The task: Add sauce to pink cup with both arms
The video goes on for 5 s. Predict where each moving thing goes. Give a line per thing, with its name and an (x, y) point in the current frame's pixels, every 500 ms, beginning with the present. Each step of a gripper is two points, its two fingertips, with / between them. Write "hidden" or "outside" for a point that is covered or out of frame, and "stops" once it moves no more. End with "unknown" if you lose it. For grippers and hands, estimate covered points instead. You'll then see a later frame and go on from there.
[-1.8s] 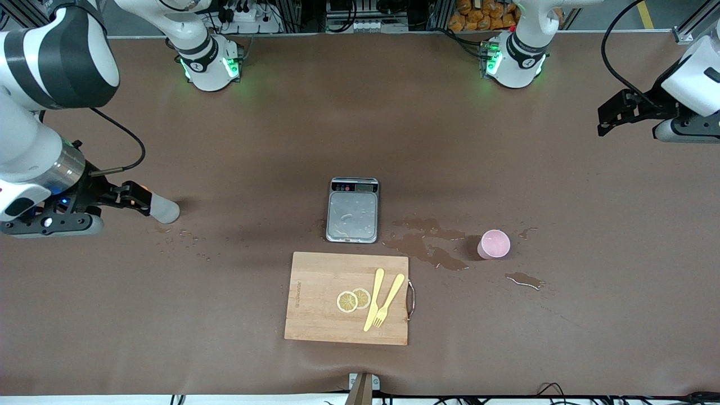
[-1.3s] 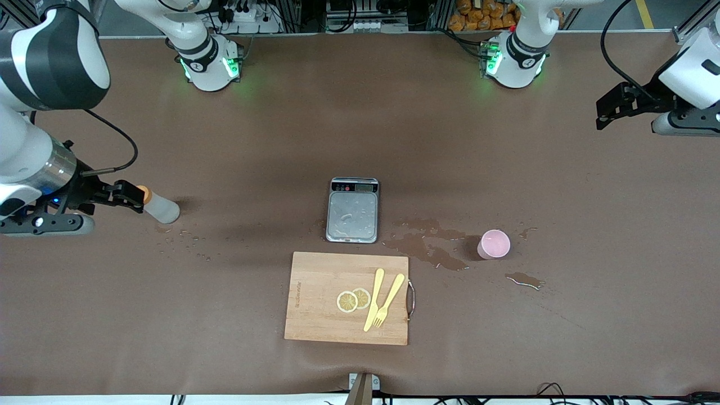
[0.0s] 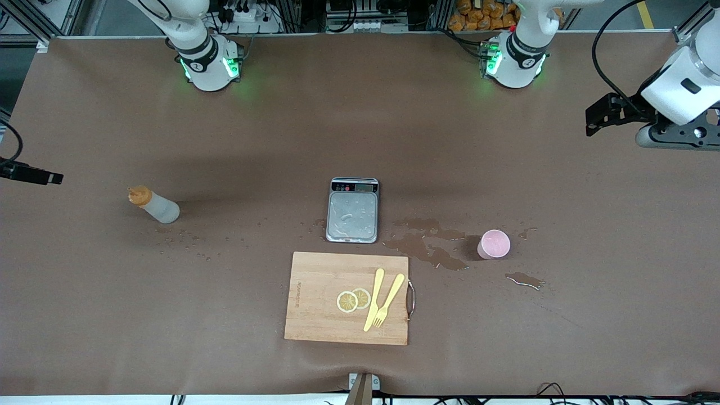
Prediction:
pink cup: (494, 244) (494, 244) (494, 244) (494, 244) (494, 244) (494, 244) (494, 244) (494, 244) (494, 244) (494, 244) (439, 221)
robot's left gripper: (589, 133)/(637, 135) (581, 145)/(628, 149) (556, 182)/(598, 186) (513, 217)/(550, 218) (502, 231)/(535, 230) (493, 235)/(525, 238) (491, 235)/(522, 239) (496, 239)/(526, 243) (499, 242)/(514, 244) (508, 247)/(509, 247) (471, 234)/(473, 234)
robot's right gripper: (28, 169)/(60, 179) (27, 163)/(44, 180) (41, 158)/(44, 185) (71, 172)/(69, 203) (104, 185)/(101, 214) (127, 191)/(124, 220) (143, 196)/(142, 225) (153, 195)/(152, 224) (159, 195)/(160, 218) (158, 199)/(158, 217) (150, 208)/(149, 224)

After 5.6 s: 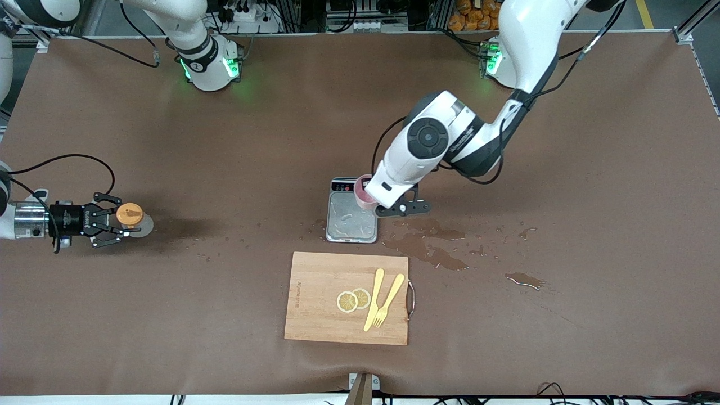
squeeze bottle with orange cap: (135, 219) (151, 223) (165, 223) (178, 220) (196, 217) (220, 212) (247, 207) (268, 197) (284, 198) (293, 200) (298, 201)
pink cup: (368, 191) (358, 206) (352, 213) stops
robot's left gripper: (379, 191)/(380, 191) (369, 206)/(370, 206) (361, 213)/(362, 212) (350, 213)/(364, 211) (362, 211)/(396, 205) (435, 218)/(472, 210) (497, 196)/(539, 191) (529, 158)/(574, 159) (561, 146)/(607, 150) stops
robot's right gripper: (141, 212)/(141, 229) (156, 216)/(156, 233) (167, 215)/(166, 233) (181, 210)/(179, 228) (197, 205)/(194, 223) (222, 201)/(218, 217) (242, 195)/(237, 212) (258, 185)/(253, 202) (270, 184)/(265, 200) (279, 187)/(274, 203) (282, 191)/(278, 205)

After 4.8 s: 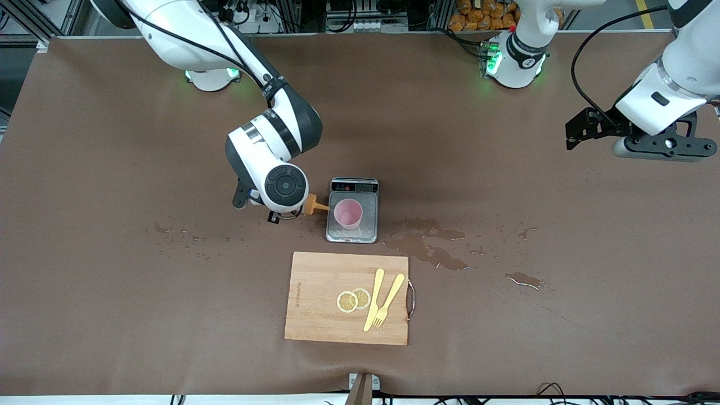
squeeze bottle with orange cap: (297, 201) (300, 202) (297, 206) (271, 216) (222, 221) (172, 216) (150, 208) stops
robot's right gripper: (281, 189)/(276, 205) (285, 191)/(280, 204) (283, 193)/(279, 207) (266, 203)/(261, 217) (217, 211)/(214, 227) (174, 207)/(175, 224) (149, 198)/(150, 215) (154, 195)/(155, 211) (158, 193)/(159, 208) (158, 190)/(159, 211) (136, 190)/(137, 217)

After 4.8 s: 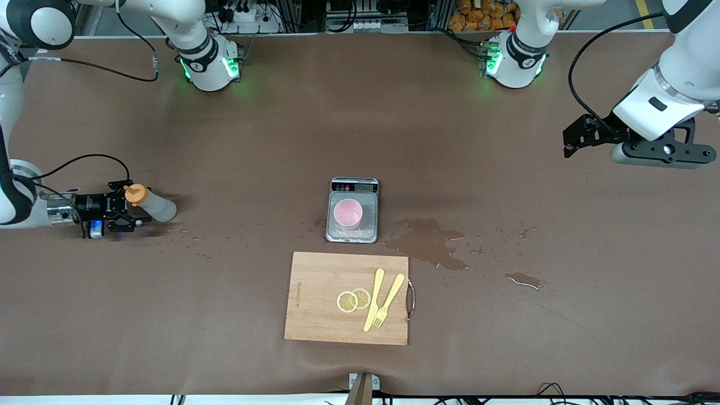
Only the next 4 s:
robot's right gripper: (150, 191)/(150, 218) (115, 184)/(120, 211) (68, 174)/(76, 202) (56, 170)/(68, 196) (89, 174)/(110, 197) (92, 165)/(122, 186) (50, 147)/(82, 168) (43, 152)/(75, 168) (45, 151)/(81, 166)

